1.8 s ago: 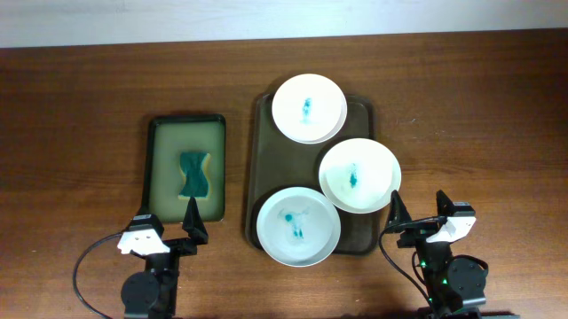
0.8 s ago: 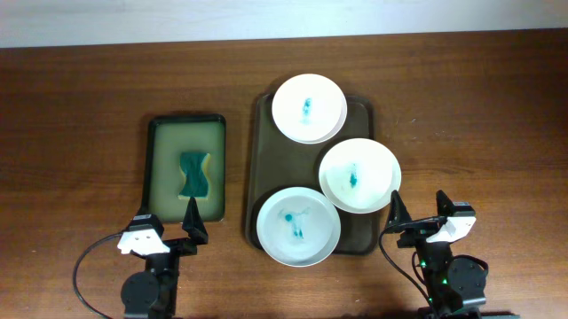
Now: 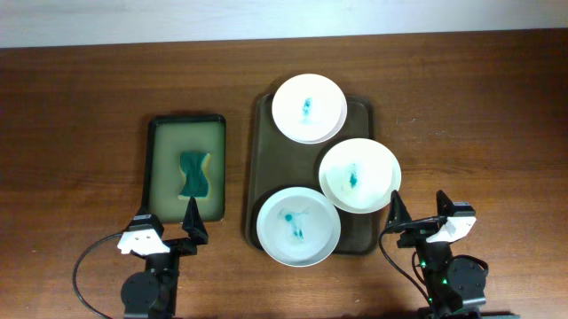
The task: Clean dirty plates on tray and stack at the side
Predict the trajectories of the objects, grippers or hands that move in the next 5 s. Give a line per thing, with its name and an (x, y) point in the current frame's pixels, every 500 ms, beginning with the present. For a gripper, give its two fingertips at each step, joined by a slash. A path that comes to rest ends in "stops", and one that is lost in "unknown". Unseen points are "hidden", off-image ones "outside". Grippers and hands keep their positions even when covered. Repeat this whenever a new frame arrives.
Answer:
robot's left gripper: (148, 205)/(192, 198) (148, 205)/(192, 198) (148, 205)/(192, 198) (148, 205)/(192, 198) (146, 205)/(190, 198) (152, 203)/(196, 198) (152, 196)/(197, 195) (151, 176)/(198, 174) (173, 170)/(210, 163) (199, 182)/(200, 182) (201, 176)/(201, 176)
robot's right gripper: (395, 192)/(436, 192) (395, 192)/(436, 192) (395, 192)/(436, 192) (395, 192)/(436, 192) (395, 192)/(437, 192) (391, 193)/(432, 190) (386, 194)/(427, 187) (387, 179)/(430, 174) (357, 163)/(394, 163) (362, 170)/(382, 171) (375, 171)/(397, 174)

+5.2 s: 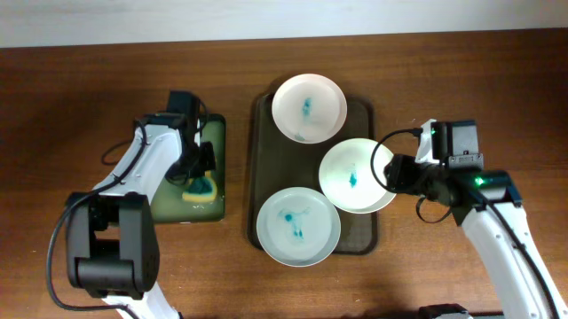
green and yellow sponge: (200, 183) (280, 156) (342, 167) (333, 171) (325, 171) (248, 139) (199, 178) (189, 183) stops
cream white plate: (359, 175) (359, 175) (357, 174) (352, 174) (348, 176) (355, 175) (351, 164) (348, 159) (342, 152) (338, 145) (425, 161)
robot's left gripper: (201, 172)/(201, 172) (284, 130)/(284, 130) (363, 166)/(363, 166) (376, 170)/(376, 170) (330, 159)/(330, 159) (256, 123)/(256, 123) (183, 180)/(183, 180) (187, 170)/(187, 170) stops
robot's right gripper: (387, 170)/(407, 175) (396, 176)/(397, 176) (394, 183)/(394, 183) (395, 183)/(396, 183) (386, 182)/(386, 182) (393, 178)/(393, 178) (387, 146)/(387, 146) (369, 144)/(370, 144) (376, 140)/(376, 140) (364, 142)/(364, 142) (481, 170)/(481, 170)

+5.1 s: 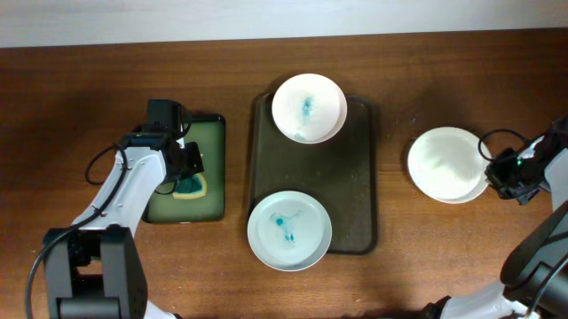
green and yellow sponge: (189, 181) (191, 180) (201, 178) (216, 177) (291, 166) (294, 170) (321, 177) (262, 172) (182, 175) (186, 182) (186, 182)
pale blue plate: (289, 230) (295, 220) (318, 180) (318, 179) (318, 177) (309, 177) (315, 174) (306, 179) (311, 177) (323, 165) (313, 165)
robot's left gripper: (187, 168)/(187, 168) (187, 169)/(187, 169) (200, 166)/(200, 166) (203, 173)/(203, 173) (287, 145)/(287, 145) (299, 162)/(299, 162) (345, 171)/(345, 171) (280, 161)/(280, 161) (184, 173)/(184, 173) (169, 160)/(210, 149) (169, 160)/(211, 149)
robot's right gripper: (483, 179)/(488, 184) (320, 216)/(335, 211) (349, 179)/(363, 178) (355, 170)/(373, 171) (353, 177)/(353, 177) (345, 179)/(345, 179) (351, 179)/(352, 179) (342, 181)/(343, 181) (344, 182)/(344, 182) (352, 156)/(352, 156) (346, 156)/(346, 156)

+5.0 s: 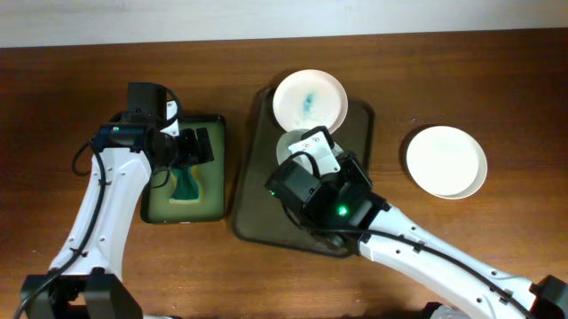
pale blue plate: (313, 165) (307, 162) (307, 162) (306, 161) (313, 161) (325, 160) (404, 144) (447, 148) (449, 164) stops
pale pink plate: (310, 104) (310, 104) (310, 104) (310, 104) (310, 104) (310, 104) (310, 104) (310, 104) (309, 117) (305, 184) (305, 184)
robot's left gripper: (169, 160)/(211, 149) (169, 160)/(211, 149) (169, 160)/(211, 149) (169, 160)/(211, 149) (169, 160)/(211, 149) (169, 160)/(211, 149) (169, 160)/(211, 149) (169, 160)/(211, 149) (169, 160)/(211, 149) (166, 161)/(208, 150) (189, 181)/(189, 181)
robot's right gripper: (346, 156)/(346, 156) (338, 157)/(338, 157) (337, 156)/(337, 156) (337, 156)/(337, 156) (337, 156)/(337, 156) (340, 155)/(340, 155) (407, 151)/(407, 151) (447, 146)/(467, 158) (345, 112)/(347, 112) (335, 185)/(344, 187) (344, 154)/(362, 153)

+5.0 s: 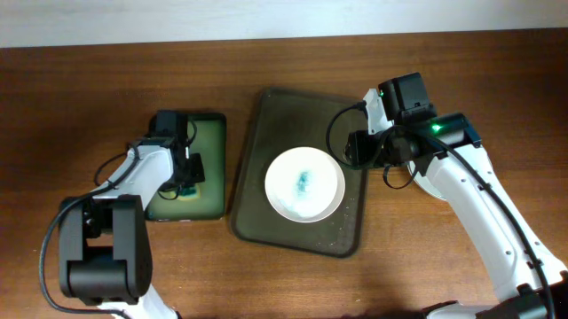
green and yellow sponge: (186, 180) (189, 170) (236, 171) (311, 181) (285, 175) (298, 186) (226, 155) (200, 158) (191, 173) stops
pale pink plate: (305, 184) (305, 184) (309, 183) (315, 180) (302, 180) (301, 180) (298, 181) (302, 175) (308, 168) (314, 148) (339, 133)
robot's left gripper: (189, 181)/(189, 181) (190, 177)/(190, 177) (276, 154)/(276, 154) (334, 179)/(334, 179) (273, 167)/(273, 167) (322, 183)/(322, 183) (239, 144)/(239, 144) (172, 166)/(203, 157) (159, 154)/(203, 138) stops
robot's right gripper: (344, 154)/(362, 153) (355, 168)/(375, 169) (340, 181)/(342, 181) (349, 178)/(349, 178) (336, 179)/(336, 179) (337, 180)/(337, 180) (334, 180)/(334, 180) (335, 181)/(335, 181) (349, 158)/(349, 157) (342, 142)/(342, 142) (366, 126)/(366, 126)

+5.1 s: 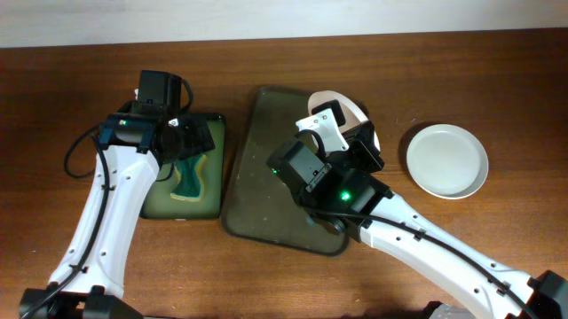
pale pink plate: (344, 129) (339, 132) (420, 131) (443, 142) (446, 157) (448, 159) stops
robot's left gripper: (159, 154)/(203, 138) (159, 154)/(203, 138) (159, 154)/(203, 138) (159, 154)/(203, 138) (159, 154)/(203, 138) (159, 152)/(203, 137) (159, 153)/(203, 137) (137, 158)/(184, 141) (129, 206)/(172, 192) (135, 209)/(176, 195) (135, 209)/(176, 195)
robot's right gripper: (369, 125)/(369, 125) (365, 127)/(365, 127) (441, 138)/(442, 138) (454, 157)/(468, 171) (317, 187)/(355, 169) (383, 202)/(430, 188) stops

